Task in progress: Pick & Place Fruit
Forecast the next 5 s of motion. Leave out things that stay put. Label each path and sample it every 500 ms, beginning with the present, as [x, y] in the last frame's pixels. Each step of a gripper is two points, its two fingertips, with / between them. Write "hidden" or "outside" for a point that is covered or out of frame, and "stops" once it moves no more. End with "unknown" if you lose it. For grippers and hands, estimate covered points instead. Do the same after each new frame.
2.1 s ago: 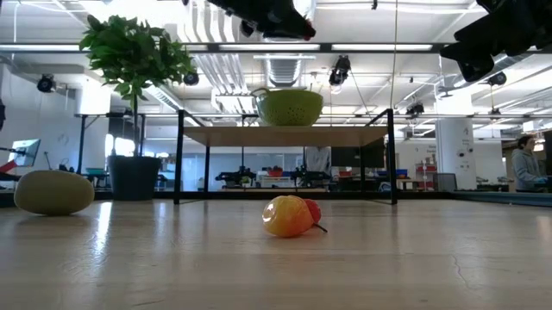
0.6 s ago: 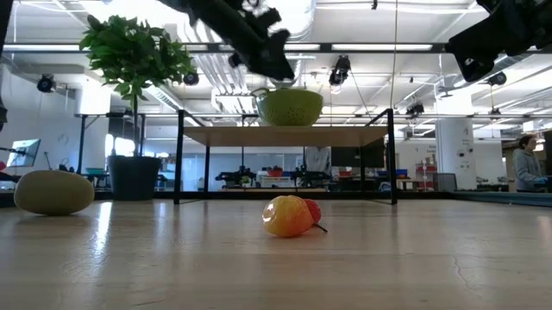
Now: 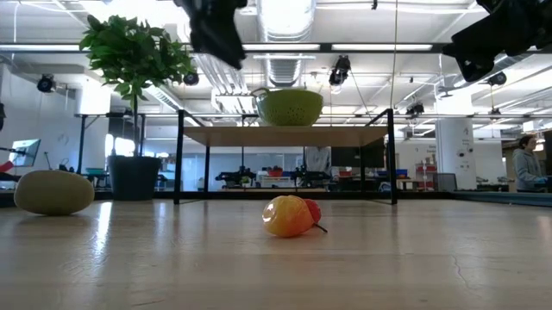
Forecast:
brown kiwi: [54, 193] [54, 193] [54, 193] [55, 193] [56, 193] [58, 194] [68, 193] [80, 193] stops
robot's left gripper: [241, 68]/[246, 58] [172, 100]/[170, 96] [118, 116]/[103, 113] [92, 145]/[72, 146] [61, 168]/[45, 169] [59, 184]/[41, 187] [82, 175]/[66, 175] [95, 163]/[85, 160] [92, 157]/[84, 155] [128, 122]/[126, 118] [109, 130]/[108, 124]

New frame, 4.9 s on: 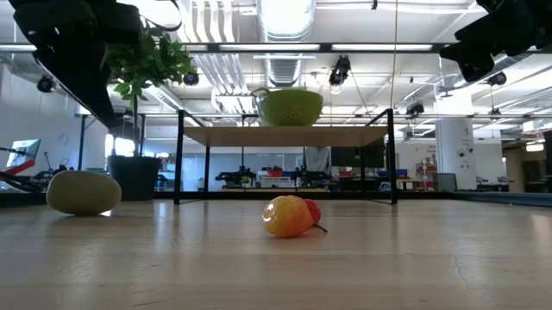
brown kiwi: [84, 193] [84, 193] [84, 193] [84, 193] [83, 193] [83, 193] [85, 193] [124, 175] [188, 127] [248, 60] [270, 54]
robot's left gripper: [115, 127]/[114, 121] [96, 137]/[94, 131] [86, 155]/[83, 152] [85, 176]/[83, 174] [88, 199]/[83, 205] [89, 210]/[86, 216] [108, 206]/[108, 212] [145, 183]/[150, 187] [211, 131]/[222, 131] [262, 61]/[276, 58] [279, 53]/[292, 46]

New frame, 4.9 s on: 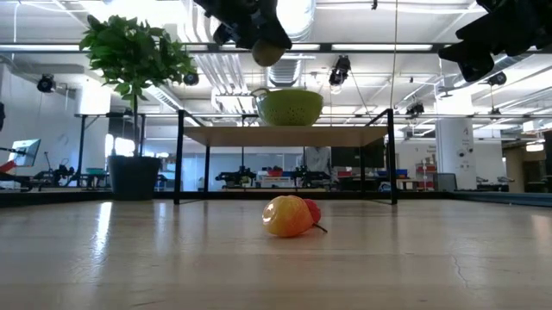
brown kiwi: [268, 51] [275, 68] [278, 80] [279, 84] stops
robot's left gripper: [278, 52]/[291, 47] [285, 70]/[297, 63] [285, 83]/[297, 78] [285, 83]/[296, 78] [284, 84]/[299, 76] [282, 52]/[295, 41] [249, 25]/[253, 2] [195, 49]/[183, 24] [175, 82]/[158, 64] [171, 102]/[156, 95] [169, 106]/[154, 100]
robot's right gripper: [456, 37]/[439, 55] [454, 39]/[441, 54] [452, 41]/[443, 52] [450, 44]/[445, 49] [448, 45]/[446, 48] [451, 43]/[444, 51] [452, 41]/[442, 52] [453, 36]/[439, 51] outside/[410, 6] outside/[378, 13] outside

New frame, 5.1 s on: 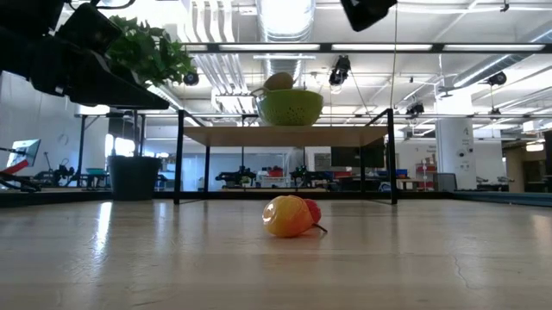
yellow-red fruit with stem: [289, 216] [289, 216] [289, 216] [289, 216] [289, 216] [289, 216] [290, 175] [294, 73] [300, 21] [306, 65] hidden
robot's left gripper: [169, 106]/[154, 100] [169, 107]/[154, 101] [168, 109]/[153, 103] [168, 111]/[152, 106] [168, 111]/[152, 106] [168, 112]/[151, 107] [168, 112]/[151, 107] [167, 112]/[151, 108] [166, 116]/[150, 113] stops
robot's right gripper: outside [321, 36]/[290, 56] [297, 172]/[271, 162] [299, 200]/[277, 185] [297, 215]/[276, 201] [293, 236]/[275, 219] [283, 226]/[273, 216] [287, 97]/[276, 101] [294, 20]/[293, 25] [298, 64]/[302, 67] [296, 90]/[301, 92]

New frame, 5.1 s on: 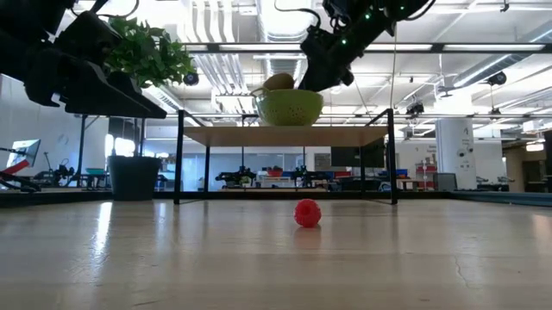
red raspberry: [307, 213] [307, 213] [307, 213] [307, 213] [307, 213] [307, 213] [310, 214] [312, 214] [304, 158] hidden hidden
robot's right gripper: [297, 91]/[302, 94] [297, 80]/[304, 84] [301, 39]/[301, 46] [317, 44]/[301, 54] [316, 162]/[295, 156] [316, 215]/[292, 200] [314, 234]/[293, 222] [309, 226]/[298, 220] [300, 190]/[290, 187] [290, 47]/[287, 50] [299, 54]/[301, 56]

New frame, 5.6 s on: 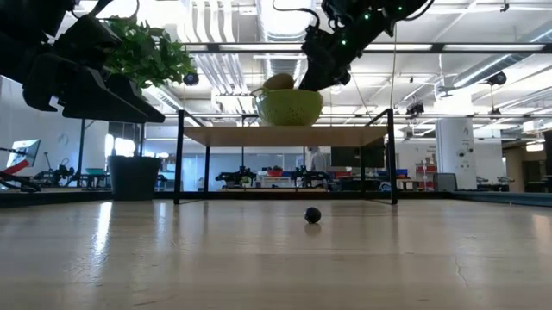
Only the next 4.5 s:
dark blueberry: [312, 215] [312, 215] [312, 215] [312, 215] [312, 215] [312, 215] [312, 215] [317, 209] [321, 157] [322, 43]
robot's left gripper: [164, 120]/[147, 118] [164, 120]/[147, 118] [164, 120]/[147, 118] [164, 122]/[146, 121] [163, 123]/[145, 122] [162, 125]/[144, 125] [162, 125]/[144, 124] [162, 125]/[144, 125] [162, 126]/[144, 126] [160, 128]/[142, 129]
robot's right gripper: [298, 93]/[302, 95] [298, 94]/[304, 96] [308, 56]/[310, 60] [319, 32]/[310, 42] [316, 156]/[303, 156] [314, 217]/[303, 211] [312, 224]/[306, 220] [311, 222]/[308, 220] [323, 174]/[320, 173] [318, 44]/[317, 47]

